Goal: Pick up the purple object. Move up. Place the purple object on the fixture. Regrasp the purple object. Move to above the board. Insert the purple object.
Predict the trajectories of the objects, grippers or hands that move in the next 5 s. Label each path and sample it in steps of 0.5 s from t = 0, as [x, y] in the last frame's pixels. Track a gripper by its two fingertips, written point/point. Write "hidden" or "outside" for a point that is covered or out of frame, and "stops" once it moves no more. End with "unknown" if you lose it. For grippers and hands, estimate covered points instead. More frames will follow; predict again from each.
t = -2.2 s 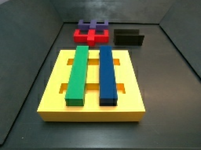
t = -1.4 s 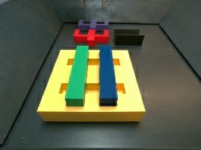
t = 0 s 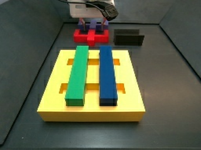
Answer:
purple three-pronged block: [93, 26] [93, 26] [93, 26] [92, 24] [92, 21] [92, 19] [98, 14] [105, 9] [113, 3] [119, 6] [126, 13]
robot gripper: [85, 31]/[102, 31] [86, 31]/[99, 31] [88, 32]/[96, 32] [88, 30]/[96, 30] [87, 28]/[95, 28] [87, 25]/[95, 25] [93, 19]/[101, 19] [100, 12]/[110, 13] [108, 5]/[118, 6] [115, 5]/[126, 6] [122, 10]/[133, 10]

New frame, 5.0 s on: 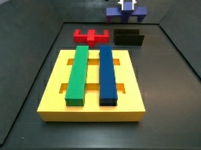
purple three-pronged block: [126, 13] [131, 23] [131, 28] [131, 31] stops
robot gripper: [122, 10]/[133, 10] [127, 21]/[138, 20] [127, 27]/[137, 27] [125, 27]/[143, 26] [125, 26]/[148, 23] [125, 25]/[148, 23] [125, 25]/[147, 22] [124, 25]/[147, 22] [124, 25]/[146, 24] [124, 26]/[146, 25] [123, 27]/[145, 27]

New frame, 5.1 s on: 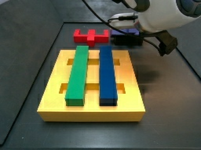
purple three-pronged block: [130, 32] [130, 32] [130, 32] [130, 32] [130, 32] [130, 32] [133, 21] hidden hidden hidden hidden
robot gripper: [122, 28]/[144, 27] [122, 28]/[144, 27] [122, 28]/[144, 27] [121, 28]/[143, 28] [123, 28]/[141, 28] [127, 29]/[137, 28] [131, 18]/[140, 18] outside outside outside outside

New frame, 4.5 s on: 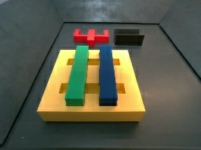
purple three-pronged block: hidden hidden hidden [88, 13] [92, 41] [93, 54] [93, 58] [93, 58] [93, 58] [93, 56] [91, 58]
robot gripper: outside outside outside outside [81, 36]/[103, 36] [83, 50]/[104, 50] [83, 54]/[103, 54] [83, 54]/[103, 54] [83, 54]/[104, 54] [82, 52]/[103, 51] [81, 55]/[102, 55]

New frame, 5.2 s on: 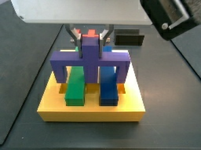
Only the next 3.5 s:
purple three-pronged block: [90, 61] [91, 62] [91, 66] [90, 70] [91, 72] [92, 74] [93, 76] [91, 80]
robot gripper: [80, 58]/[101, 58] [81, 59]/[101, 59] [81, 63]/[101, 63] [81, 67]/[101, 67] [82, 69]/[101, 70] [84, 71]/[102, 72] [85, 73]/[103, 74] [83, 77]/[100, 77]

